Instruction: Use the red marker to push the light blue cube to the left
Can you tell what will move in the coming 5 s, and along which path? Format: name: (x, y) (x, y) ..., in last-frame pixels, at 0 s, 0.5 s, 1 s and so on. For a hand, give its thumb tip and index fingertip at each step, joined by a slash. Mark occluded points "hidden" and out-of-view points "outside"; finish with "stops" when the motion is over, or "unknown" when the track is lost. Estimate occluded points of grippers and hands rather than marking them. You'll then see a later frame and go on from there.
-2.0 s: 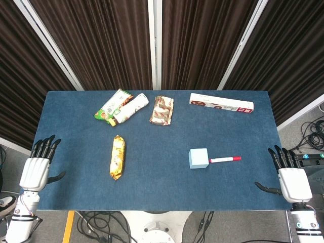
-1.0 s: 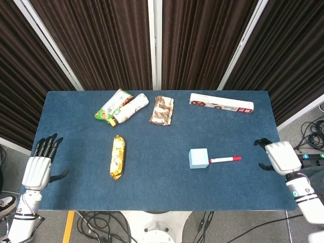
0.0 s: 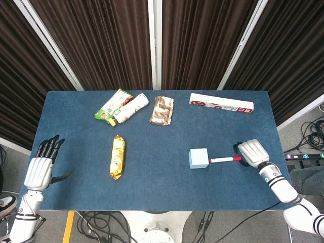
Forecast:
red and white marker: (225, 159) (225, 159) (225, 159) (225, 160) (225, 160) (226, 157) (228, 156) (220, 157) (210, 156) (214, 157) (196, 158)
light blue cube: (198, 158) (198, 158) (198, 158) (198, 158) (198, 158) (198, 158) (198, 158) (196, 158) (186, 158) (186, 158) (172, 158)
right robot hand: (240, 161)/(236, 153) (236, 162)/(233, 154) (234, 162)/(230, 155) (233, 162)/(230, 156) (232, 162)/(230, 156) (234, 159)/(232, 153) (237, 159)/(235, 153) (228, 159)/(226, 153) (218, 159)/(216, 153) (222, 160)/(220, 154) (204, 160)/(201, 154)

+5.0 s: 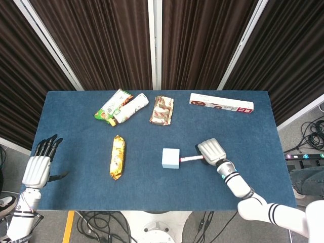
red and white marker: (195, 158) (197, 156) (193, 156) (182, 155) (184, 155) (169, 156) (174, 153) (199, 153) (210, 156) stops
light blue cube: (171, 158) (170, 158) (167, 158) (157, 158) (158, 158) (146, 159) stops
right robot hand: (202, 160)/(200, 154) (205, 158)/(203, 152) (201, 158)/(198, 152) (190, 157)/(187, 151) (193, 157)/(190, 151) (178, 157)/(175, 151) (183, 155)/(180, 149) (207, 155)/(205, 150) (218, 159)/(216, 153) (220, 161)/(215, 146) (229, 158)/(223, 130)

